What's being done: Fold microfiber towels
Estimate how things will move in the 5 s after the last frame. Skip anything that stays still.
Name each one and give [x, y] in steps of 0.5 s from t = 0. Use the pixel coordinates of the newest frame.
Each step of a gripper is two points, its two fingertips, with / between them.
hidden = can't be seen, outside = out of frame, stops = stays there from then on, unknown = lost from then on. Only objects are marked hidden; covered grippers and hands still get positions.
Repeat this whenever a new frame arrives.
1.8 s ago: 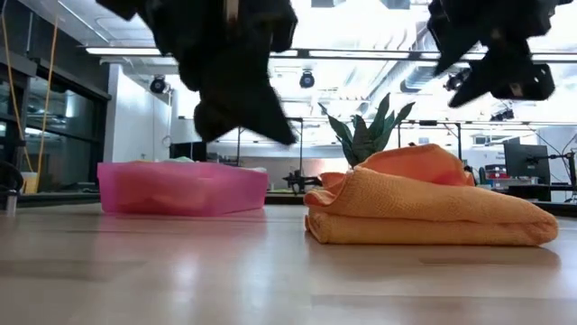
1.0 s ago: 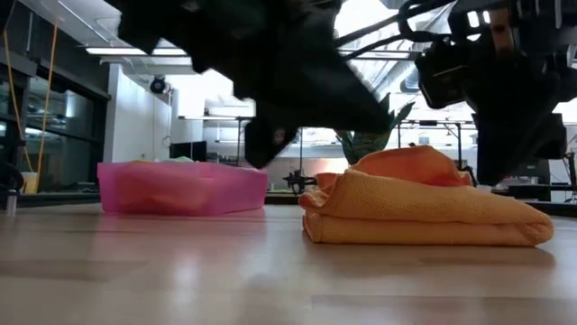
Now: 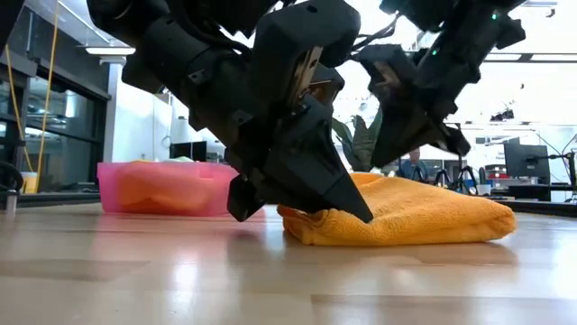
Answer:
orange microfiber towel: [397, 211] [396, 212] [395, 213] [393, 213] [381, 214] stops
robot's left gripper: [368, 223]/[368, 223] [352, 212]/[352, 212] [397, 135]/[397, 135] [389, 215]/[389, 215] [383, 227]/[383, 227] [375, 238]/[375, 238] [372, 243]/[372, 243] [372, 243]/[372, 243] [374, 240]/[374, 240] stops
robot's right gripper: [375, 170]/[375, 170] [438, 150]/[438, 150] [459, 178]/[459, 178] [458, 197]/[458, 197] [422, 211]/[422, 211] [395, 188]/[395, 188] [429, 217]/[429, 217] [365, 190]/[365, 190] [434, 206]/[434, 206] [359, 200]/[359, 200] [418, 179]/[418, 179]

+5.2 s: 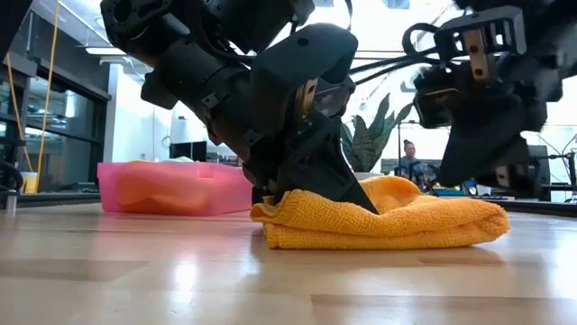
robot's left gripper: [376, 237]/[376, 237] [382, 219]/[382, 219] [394, 172]/[394, 172] [412, 175]/[412, 175] [380, 241]/[380, 241] [345, 189]/[346, 189] [429, 168]/[429, 168] [405, 224]/[405, 224] [349, 224]/[349, 224] [409, 174]/[409, 174] [388, 215]/[388, 215]
robot's right gripper: [442, 184]/[442, 184] [453, 227]/[453, 227] [450, 230]/[450, 230] [450, 231]/[450, 231] [449, 232]/[449, 232] [458, 240]/[458, 240] [460, 242]/[460, 242] [457, 242]/[457, 242] [458, 245]/[458, 245] stops

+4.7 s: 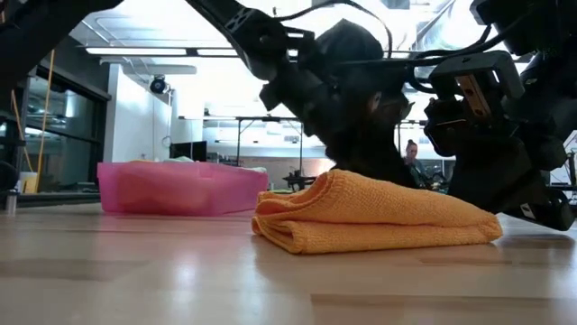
orange microfiber towel: [371, 212] [371, 212] [367, 213] [353, 214] [336, 214] [333, 215] [313, 213] [281, 211] [260, 210] [256, 210] [253, 210]
robot's left gripper: [420, 186]/[420, 186] [375, 222]/[375, 222] [348, 215]/[348, 215] [358, 178]/[358, 178] [298, 91]/[298, 91] [287, 76]/[287, 76] [300, 226]/[300, 226] [250, 212]/[250, 212] [229, 148]/[229, 148] [269, 101]/[269, 96] [276, 190]/[270, 203]
robot's right gripper: [460, 246]/[460, 246] [460, 246]/[460, 246] [461, 255]/[461, 255] [443, 251]/[443, 251] [388, 207]/[388, 207] [414, 186]/[414, 186] [433, 224]/[433, 224] [408, 228]/[408, 228] [417, 166]/[417, 166] [425, 130]/[425, 130] [442, 137]/[442, 137]

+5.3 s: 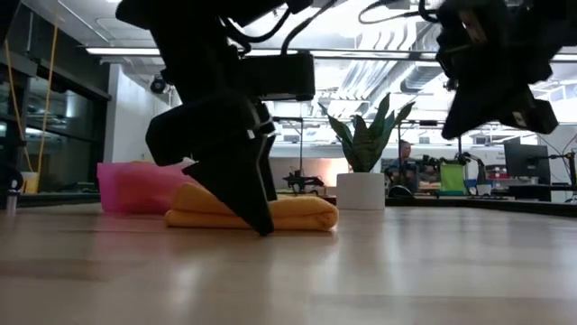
orange microfiber towel: [252, 209] [246, 208] [244, 189] [241, 139] [217, 143] [192, 146] [197, 118] [202, 116] [192, 135] [198, 95] [193, 124]
robot's left gripper: [272, 214]/[265, 235] [264, 236]/[262, 244] [261, 212]/[261, 212] [234, 29]/[234, 29] [184, 73]/[184, 73] [209, 115]/[209, 115] [208, 88]/[208, 88] [213, 112]/[213, 112] [212, 111]/[212, 111] [208, 78]/[208, 78] [190, 158]/[190, 158]
robot's right gripper: [443, 139]/[443, 139] [436, 138]/[436, 138] [435, 139]/[435, 139] [436, 139]/[436, 139] [434, 137]/[434, 137] [429, 136]/[429, 136] [430, 136]/[430, 136] [431, 135]/[431, 135] [431, 134]/[431, 134] stops

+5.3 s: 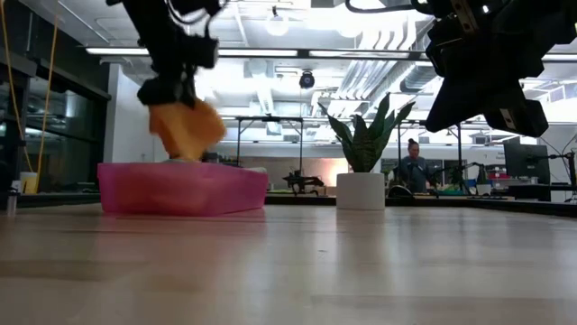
orange microfiber towel: [187, 129] [183, 147] [204, 158] [183, 160] [179, 159] [178, 160] [177, 166] stops
robot's left gripper: [195, 112]/[195, 112] [190, 125]/[190, 125] [217, 149]/[217, 149] [190, 170]/[190, 170] [189, 169]/[184, 172] [198, 129]/[184, 129] [234, 8]/outside outside [156, 25]/[156, 25] [152, 73]/[152, 73] [150, 80]/[150, 80]
robot's right gripper: [430, 131]/[430, 131] [428, 128]/[428, 128] [427, 124]/[427, 124] [427, 125]/[427, 125] [428, 127]/[428, 127] [428, 127]/[428, 127] [407, 83]/[407, 83] outside outside outside outside

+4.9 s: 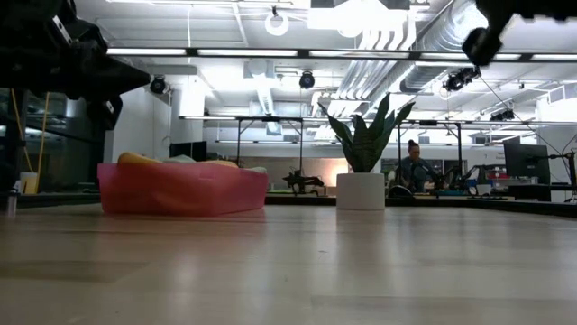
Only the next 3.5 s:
robot's right gripper: outside [465, 20]/[465, 20] [449, 83]/[449, 83] [446, 88]/[446, 88] stops

